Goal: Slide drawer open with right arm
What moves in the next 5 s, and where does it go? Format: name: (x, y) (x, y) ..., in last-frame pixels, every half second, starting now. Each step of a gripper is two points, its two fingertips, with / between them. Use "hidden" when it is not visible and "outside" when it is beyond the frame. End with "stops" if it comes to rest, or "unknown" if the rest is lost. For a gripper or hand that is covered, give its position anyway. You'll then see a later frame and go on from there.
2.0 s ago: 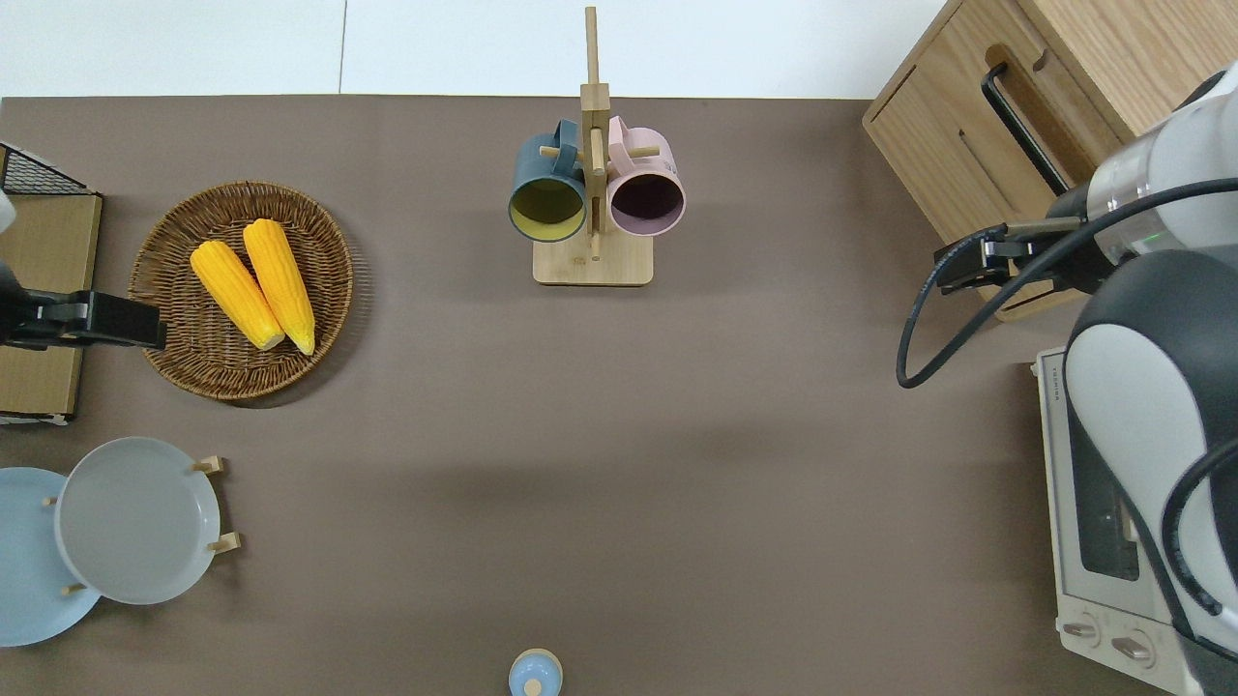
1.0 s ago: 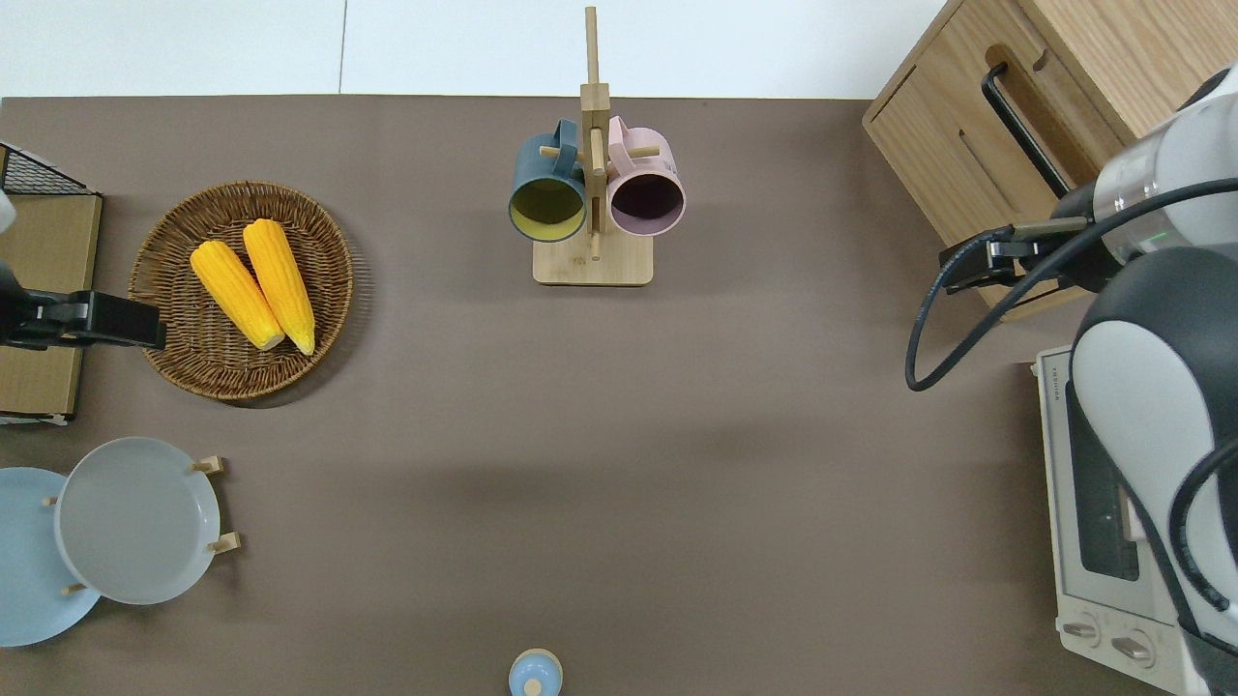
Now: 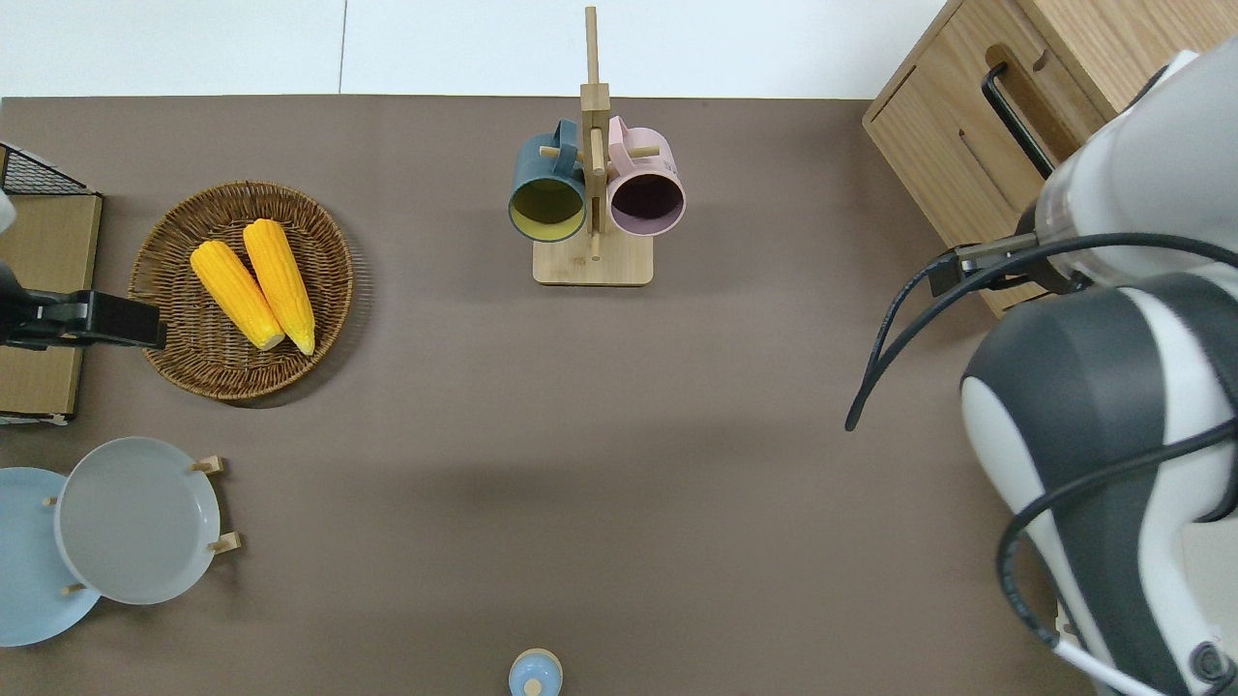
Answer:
wooden drawer with black handle: (1172, 68) (1172, 68) (1172, 68) (1172, 68) (1172, 68) (1172, 68) (1172, 68) (1172, 68) (1172, 68) (1148, 83) (1119, 100)
robot's right gripper: (1081, 259)/(965, 280) (1094, 222)/(973, 263) (1083, 146)/(975, 205) (1062, 98)/(977, 164) (1021, 102)/(961, 158) (1057, 78)/(998, 133) (1048, 69)/(998, 122) (1053, 67)/(1017, 109) (1053, 84)/(1032, 106) (1041, 102)/(1032, 111) (1007, 127)/(1001, 131)

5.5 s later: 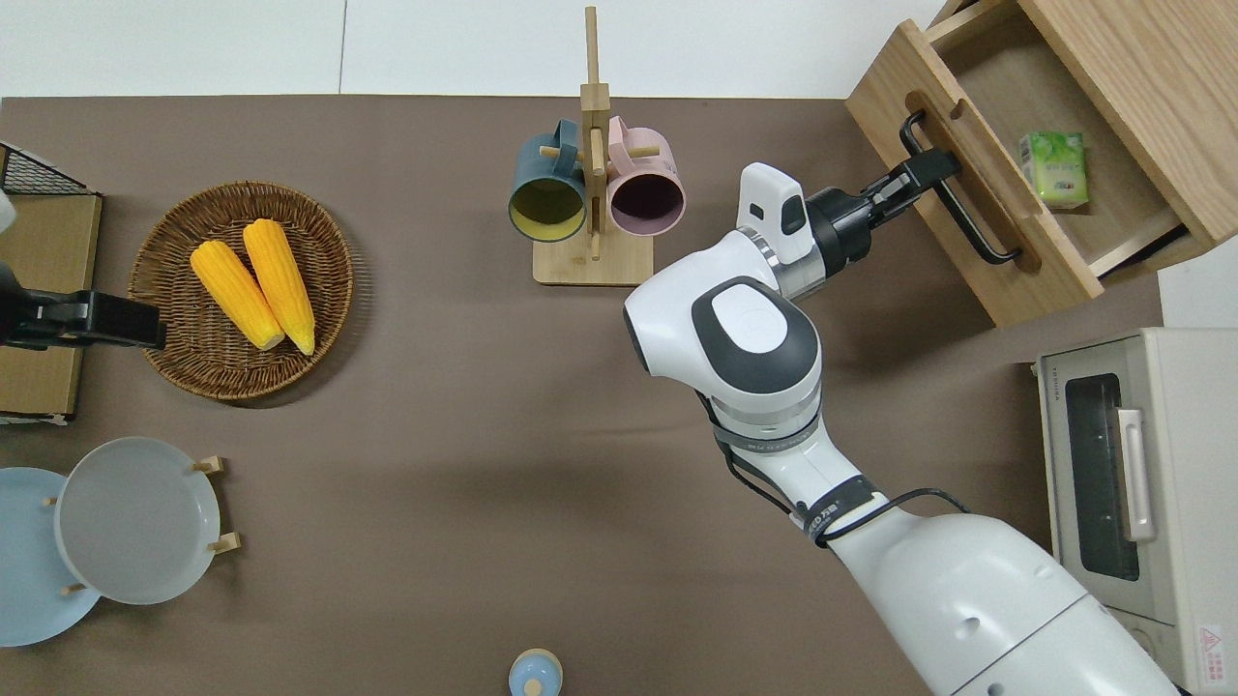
wooden drawer with black handle: (1093, 116) (1049, 145) (1008, 170) (975, 190) (962, 199) stops
small green carton: (1054, 170) (1013, 197) (973, 220) (942, 240) (931, 249) stops
robot's right gripper: (962, 153)/(957, 157) (912, 188)/(907, 192) (873, 211)/(868, 215) (838, 234)/(834, 237) (823, 246)/(819, 249) (823, 249)/(817, 254) (816, 254)/(792, 276) (815, 254)/(784, 282) (814, 254)/(762, 283) (804, 261)/(727, 289) (909, 273)/(796, 288)

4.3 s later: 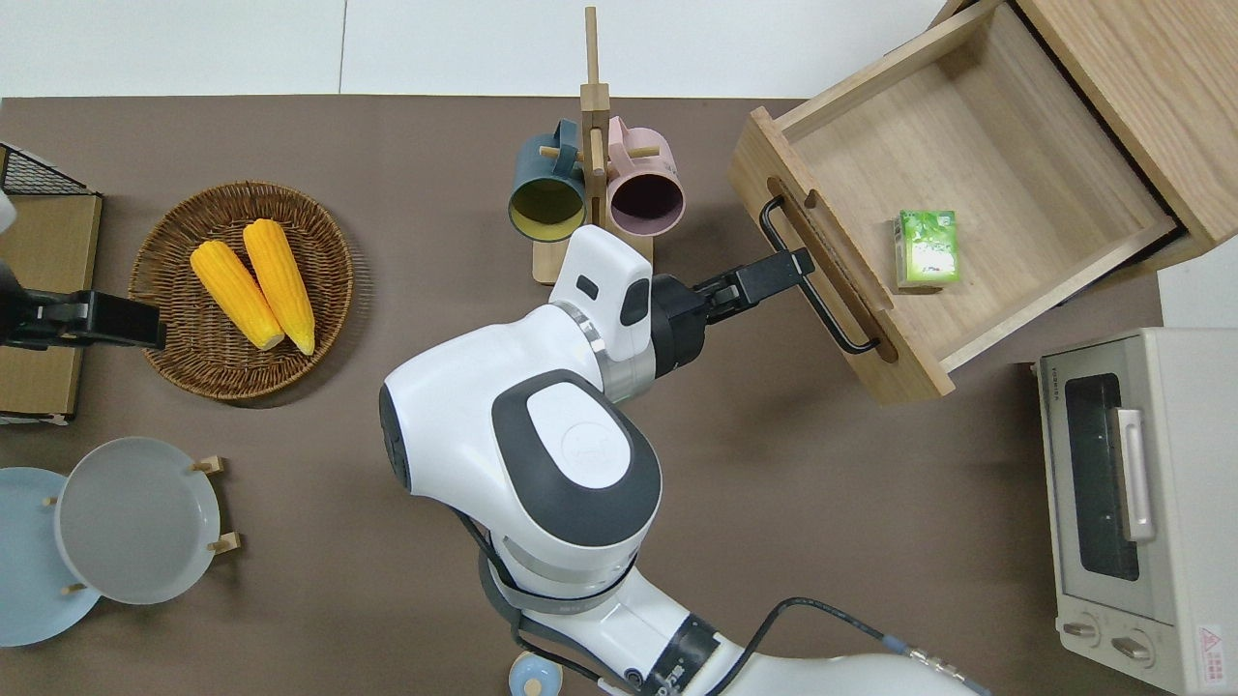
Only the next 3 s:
robot's right gripper: (809, 257)/(743, 285) (864, 273)/(761, 294) (980, 267)/(859, 287) (1064, 267)/(954, 284) (1129, 259)/(1031, 280) (1115, 261)/(1017, 283) (1109, 265)/(1007, 281)

